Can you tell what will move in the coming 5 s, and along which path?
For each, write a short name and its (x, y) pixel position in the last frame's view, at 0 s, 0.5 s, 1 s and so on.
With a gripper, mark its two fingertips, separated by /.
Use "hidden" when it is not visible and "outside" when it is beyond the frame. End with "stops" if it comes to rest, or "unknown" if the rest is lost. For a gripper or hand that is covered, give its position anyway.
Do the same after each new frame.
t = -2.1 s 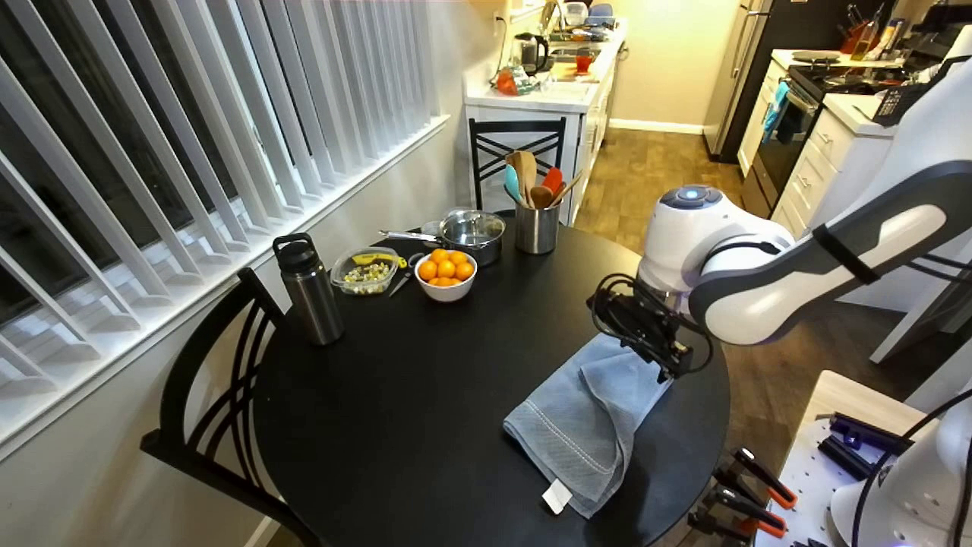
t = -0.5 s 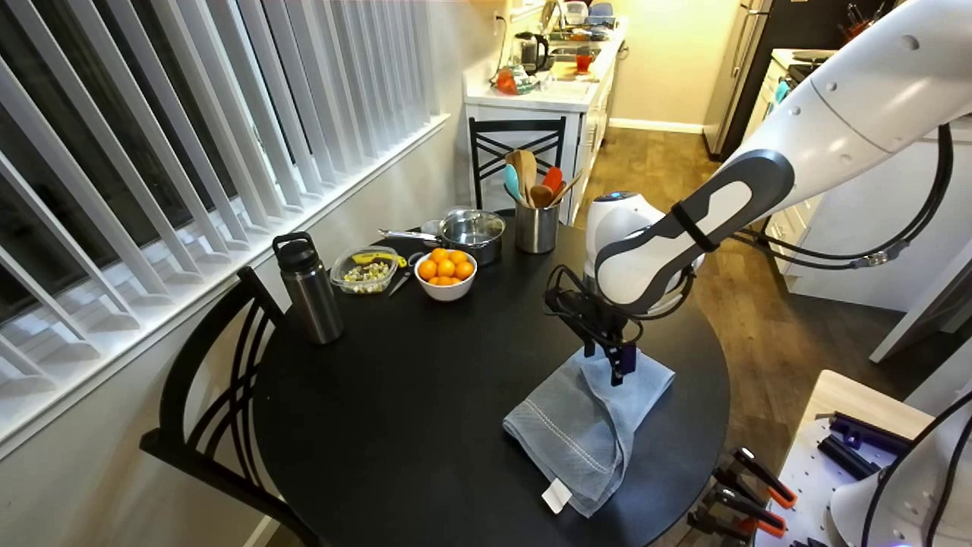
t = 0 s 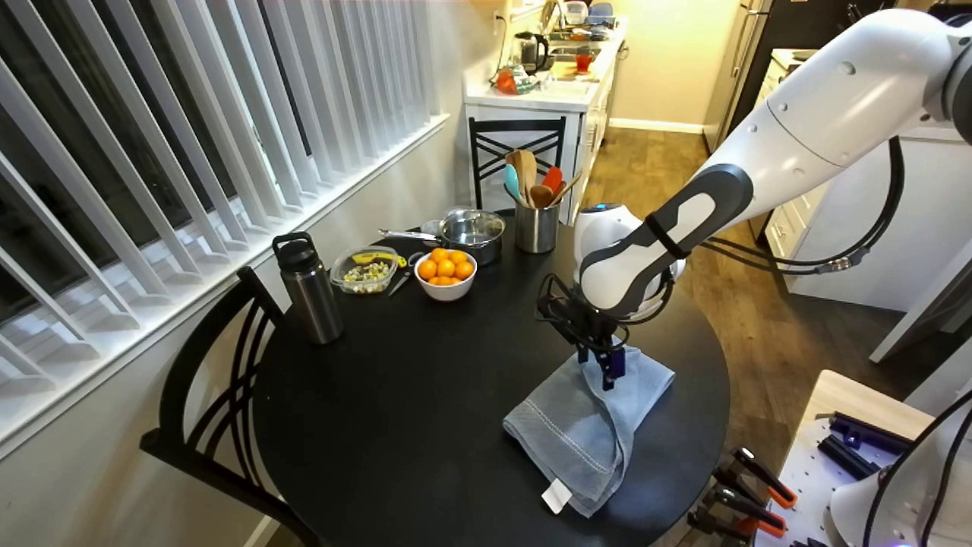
gripper: (608, 388)/(585, 363) (611, 388)/(587, 364) (616, 392)/(593, 370) (609, 387)/(598, 376) (604, 375)/(603, 375) (612, 360)/(612, 359) (640, 366)/(639, 366) (649, 368)/(648, 367) (653, 373)/(651, 373) (664, 374)/(662, 374) (679, 378)/(678, 378)

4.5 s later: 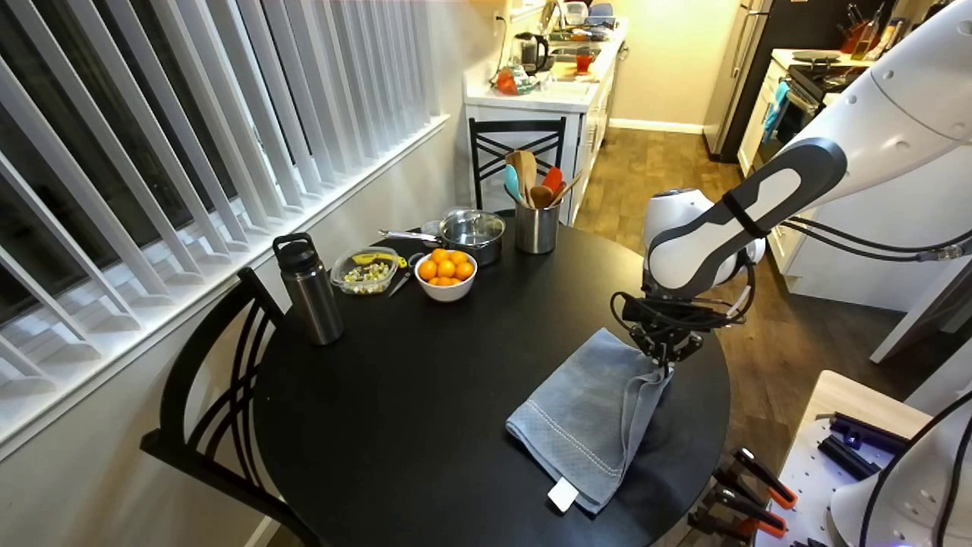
gripper: (665, 374)/(663, 374) (681, 379)/(679, 379) (700, 382)/(679, 382) (719, 365)/(675, 366) (707, 368)/(659, 359) (697, 378)/(650, 366) (706, 391)/(660, 381) (738, 392)/(690, 388) (747, 387)/(699, 385) (737, 382)/(690, 378) (704, 381)/(659, 367)

